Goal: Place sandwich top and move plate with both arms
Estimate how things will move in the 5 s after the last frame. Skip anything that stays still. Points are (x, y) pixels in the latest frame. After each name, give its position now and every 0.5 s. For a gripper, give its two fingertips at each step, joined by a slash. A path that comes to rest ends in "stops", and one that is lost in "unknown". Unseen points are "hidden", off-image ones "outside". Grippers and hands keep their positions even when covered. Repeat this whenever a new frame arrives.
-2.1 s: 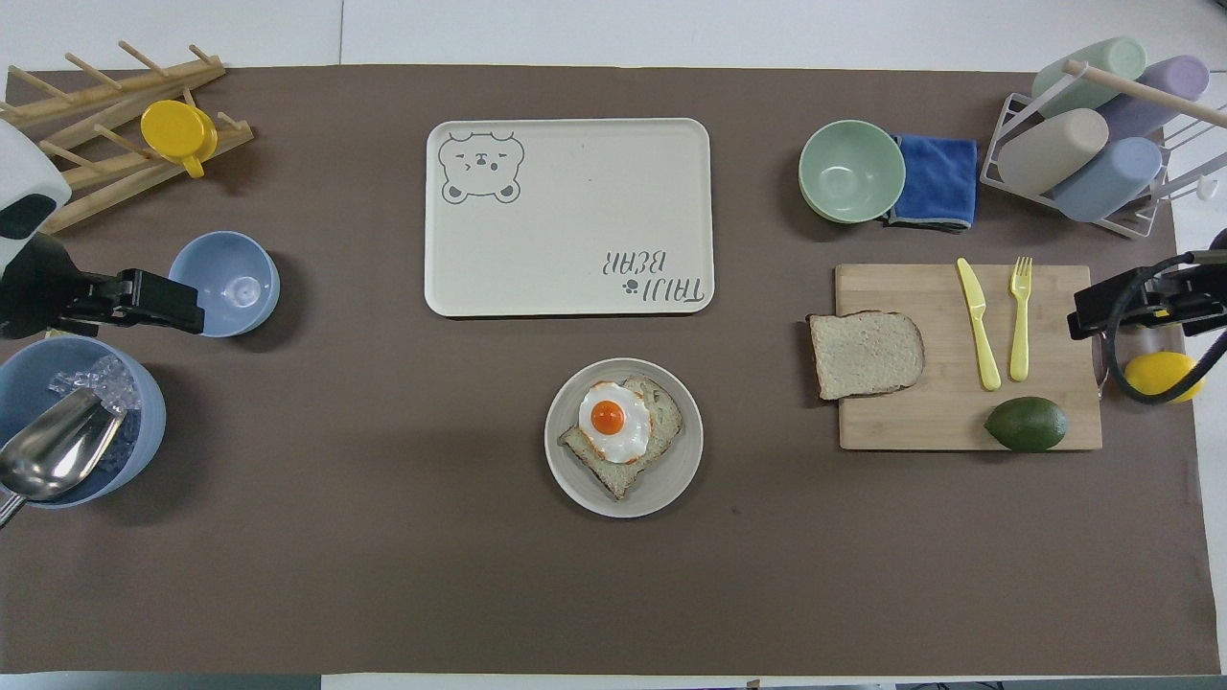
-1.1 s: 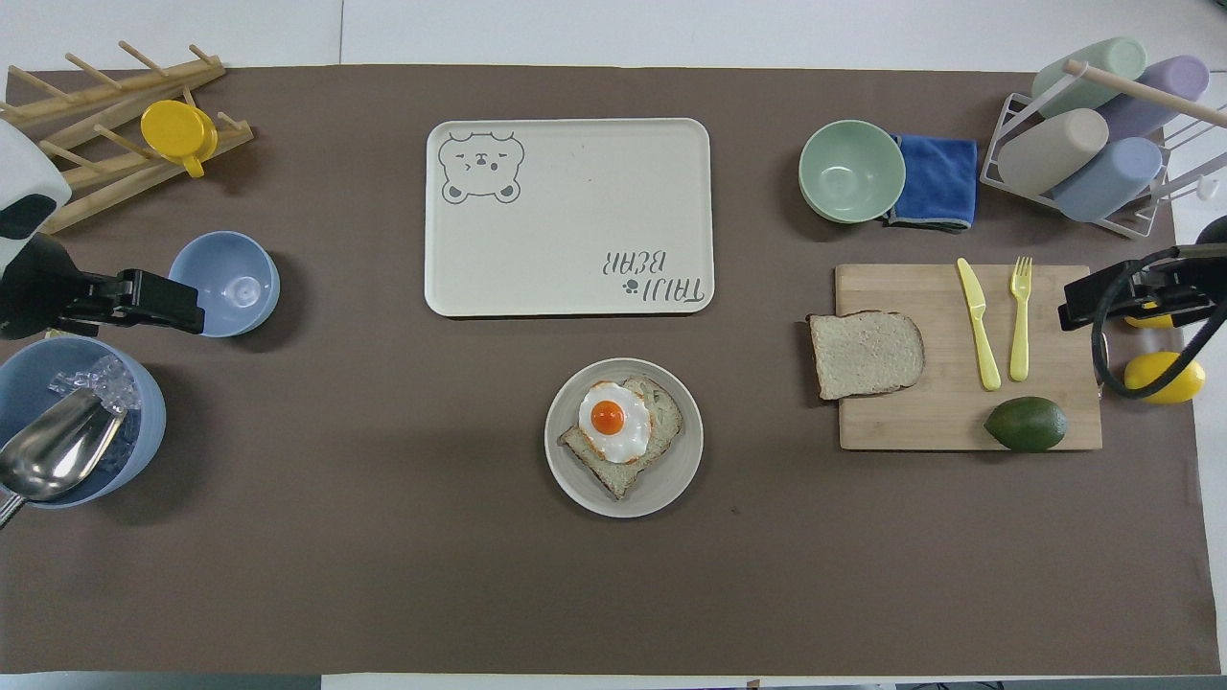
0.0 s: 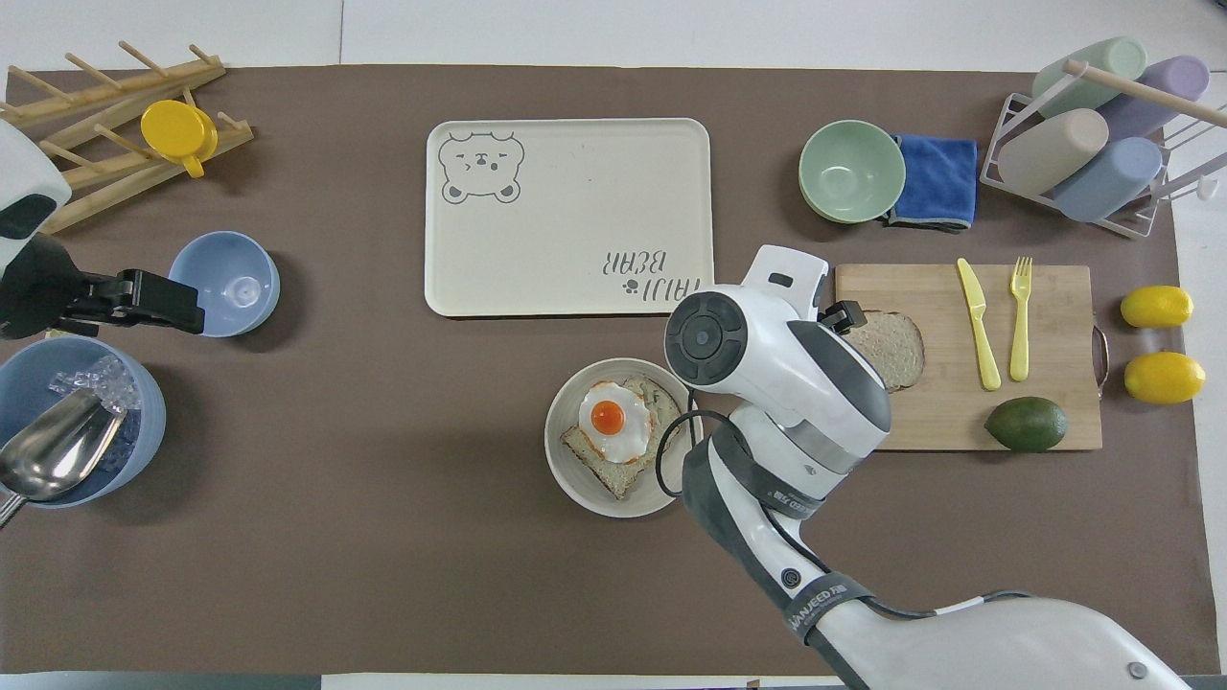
plain bread slice: (865, 355) (865, 355) (865, 355) (865, 354) (861, 354) (778, 376) (713, 409) (672, 428) (631, 446) (627, 440) (621, 433)
robot's right gripper: (836, 325)/(773, 357) (857, 329)/(796, 354) (856, 341)/(799, 361) (849, 347)/(815, 359) (846, 349)/(836, 353) (781, 362)/(773, 366) (661, 432)/(653, 435) (635, 444)/(628, 446) (629, 441)/(622, 443) (631, 432)/(624, 434) (617, 424)/(604, 427)

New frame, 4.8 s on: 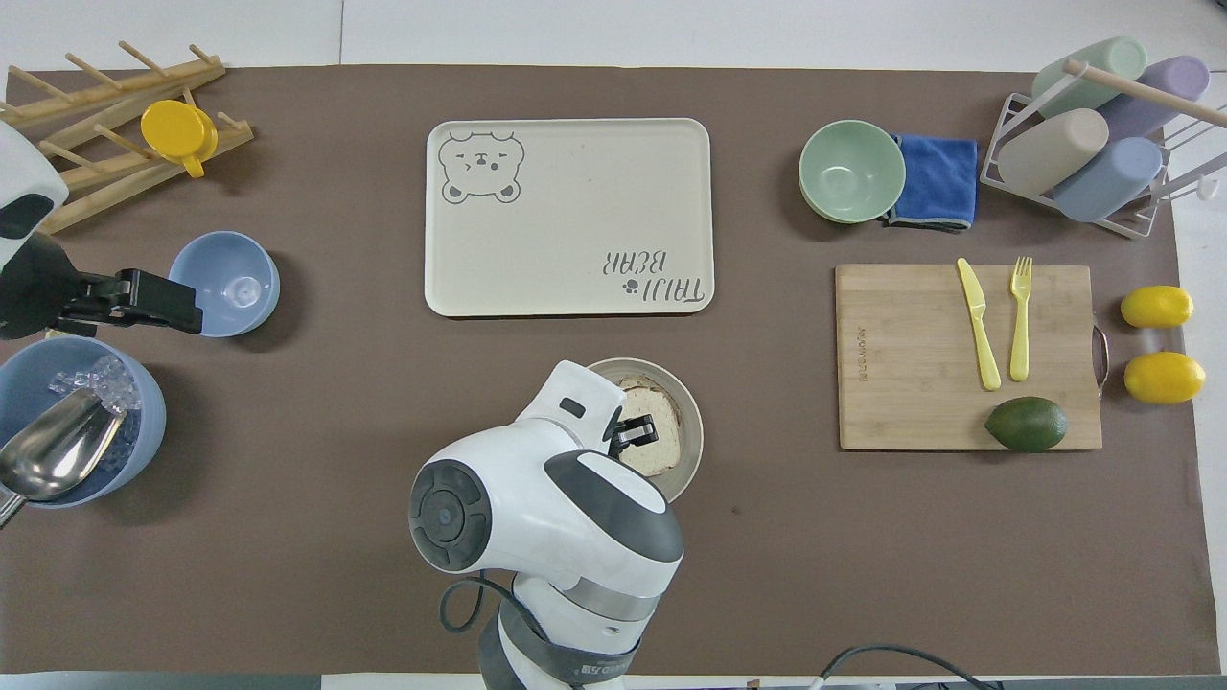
robot's left gripper: (189, 317)/(89, 322) (176, 316)/(75, 322) (158, 315)/(57, 325) (163, 316)/(64, 326) (234, 325)/(146, 335) (361, 331)/(283, 339) (436, 342)/(364, 347) (480, 357)/(410, 361) (501, 363)/(432, 366) (540, 396)/(475, 397) (557, 412)/(495, 412)
robot's right gripper: (625, 428)/(617, 430) (618, 420)/(578, 430) (626, 401)/(557, 406) (770, 348)/(682, 348) (977, 331)/(877, 326) (1133, 361)/(1020, 372) (1151, 346)/(1035, 358) (1150, 346)/(1040, 356) (1171, 350)/(1060, 357) (1192, 351)/(1080, 354) (1199, 351)/(1088, 352)

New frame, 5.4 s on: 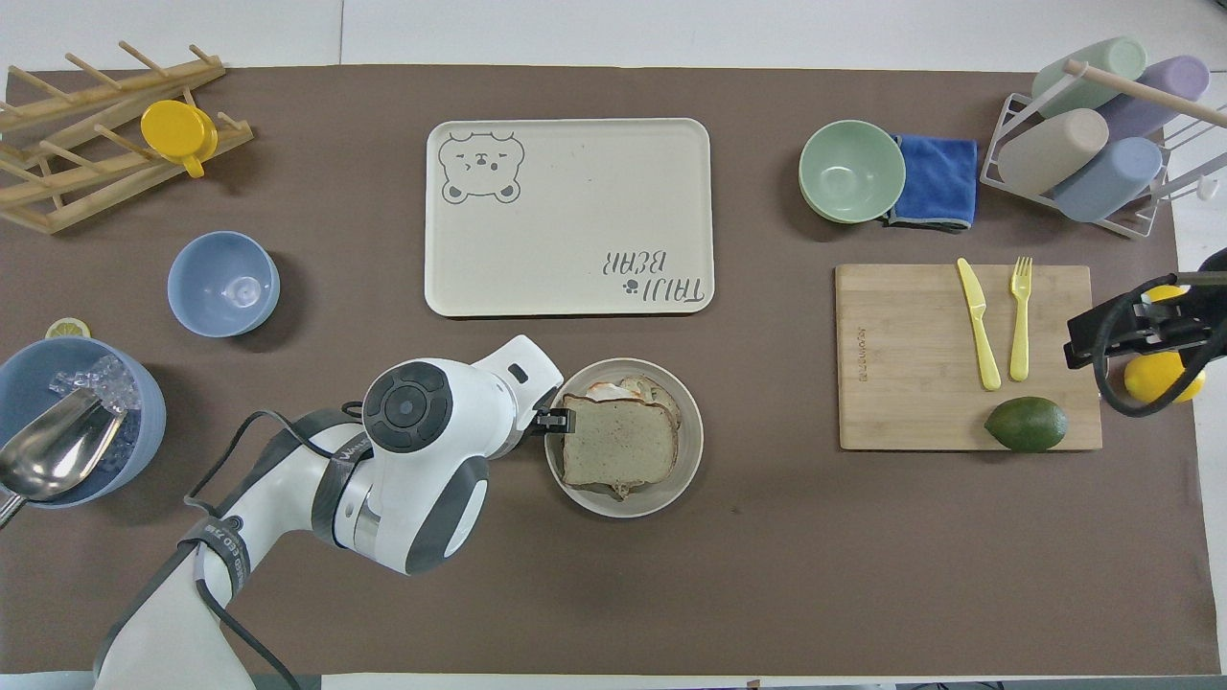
plain bread slice: (619, 441) (621, 441) (623, 440) (625, 437) (602, 379) (572, 293) (550, 222) (559, 211) (572, 225) stops
round white plate: (623, 437) (623, 437) (623, 436) (621, 431) (597, 375) (566, 292) (544, 222) (552, 212) (565, 226) stops
bread slice with fried egg: (621, 435) (621, 435) (621, 434) (621, 429) (599, 375) (568, 293) (546, 224) (554, 214) (567, 227) stops
robot's left gripper: (558, 416)/(503, 415) (558, 420)/(520, 419) (548, 422)/(546, 422) (549, 422)/(546, 422) (533, 397)/(530, 397) (474, 296)/(471, 296) (459, 224)/(457, 225) (478, 212)/(475, 213) (495, 231)/(493, 232) (495, 225)/(476, 228) (474, 178)/(414, 196)

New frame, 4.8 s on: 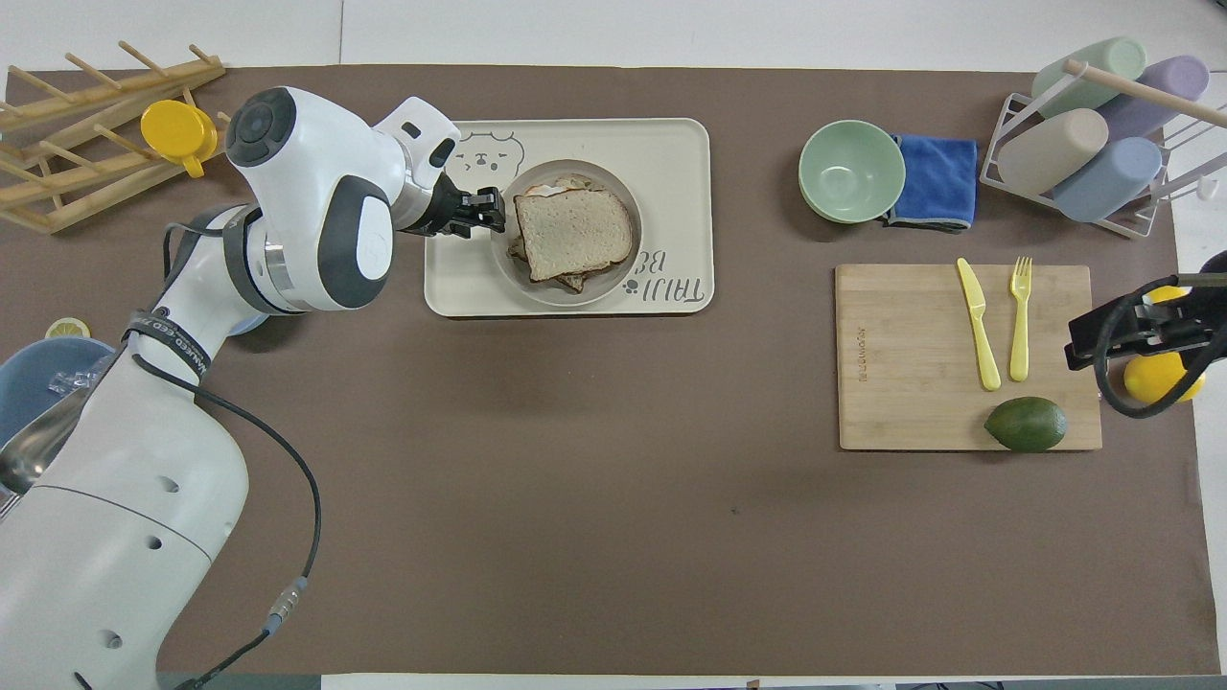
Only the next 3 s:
robot's left gripper: (491, 197)/(438, 209) (414, 160)/(353, 184) (247, 229)/(157, 242) (170, 307)/(66, 321) (200, 327)/(100, 337) (186, 340)/(85, 347) (181, 339)/(80, 346)

